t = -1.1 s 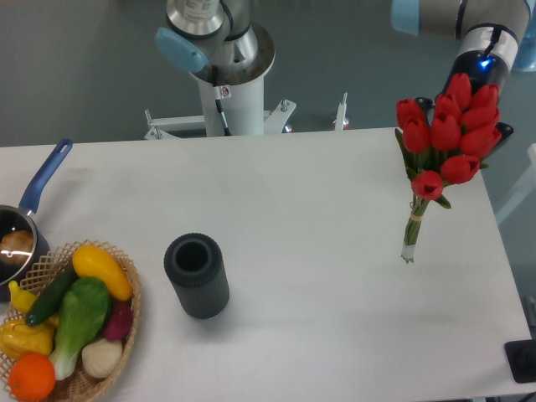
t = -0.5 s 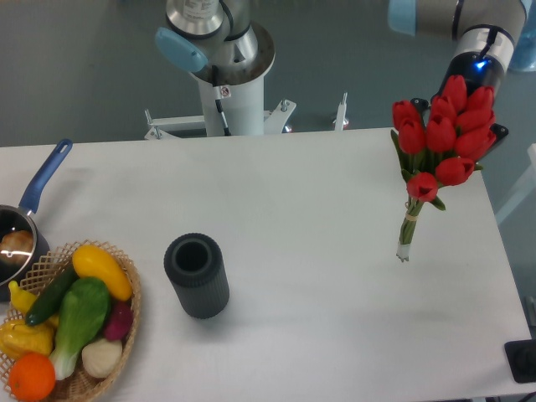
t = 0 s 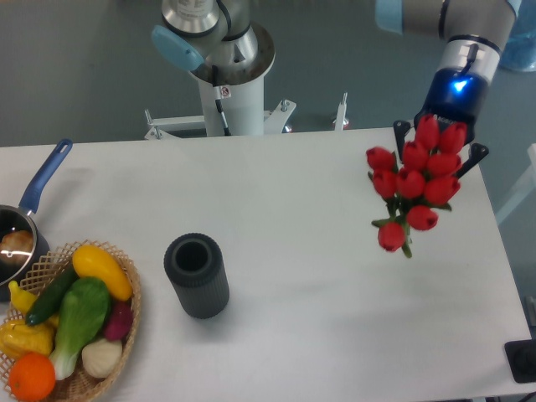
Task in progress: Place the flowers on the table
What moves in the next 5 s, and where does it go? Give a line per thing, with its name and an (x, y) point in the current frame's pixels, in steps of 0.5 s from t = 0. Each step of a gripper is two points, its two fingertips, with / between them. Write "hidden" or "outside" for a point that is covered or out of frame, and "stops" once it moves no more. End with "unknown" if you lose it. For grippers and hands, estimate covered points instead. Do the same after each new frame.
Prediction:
red tulip bouquet: (414, 184) (403, 209) (393, 219) (370, 247) (350, 272) (332, 295) (327, 298) (326, 300) (324, 300) (317, 297) (302, 289)
gripper: (431, 196)/(412, 190) (427, 201)/(409, 198) (415, 199)/(396, 196) (387, 230)/(369, 227) (362, 260)/(345, 256) (353, 275)/(337, 270) (346, 280)/(331, 275) (345, 286)/(328, 280) (350, 288)/(324, 278) (366, 288)/(322, 271) (394, 262)/(345, 250)

